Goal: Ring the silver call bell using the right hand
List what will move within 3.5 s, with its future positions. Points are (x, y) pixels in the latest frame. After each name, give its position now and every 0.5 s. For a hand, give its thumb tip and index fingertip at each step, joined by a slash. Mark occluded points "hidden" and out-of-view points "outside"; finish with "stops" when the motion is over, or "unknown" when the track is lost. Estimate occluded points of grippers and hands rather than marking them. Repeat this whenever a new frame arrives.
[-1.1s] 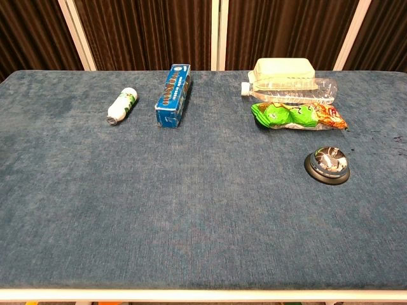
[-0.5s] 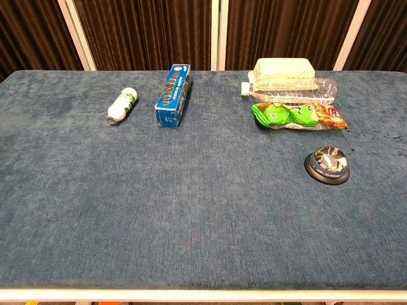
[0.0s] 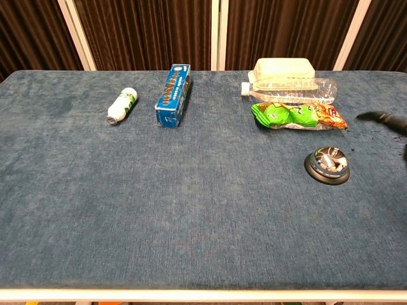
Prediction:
right robot hand: (406, 151)/(356, 117) (385, 168)/(340, 142) (378, 170)/(335, 146) (380, 166)/(336, 142) (377, 177)/(333, 147) (379, 175)/(335, 147) (395, 140)/(362, 107) outside

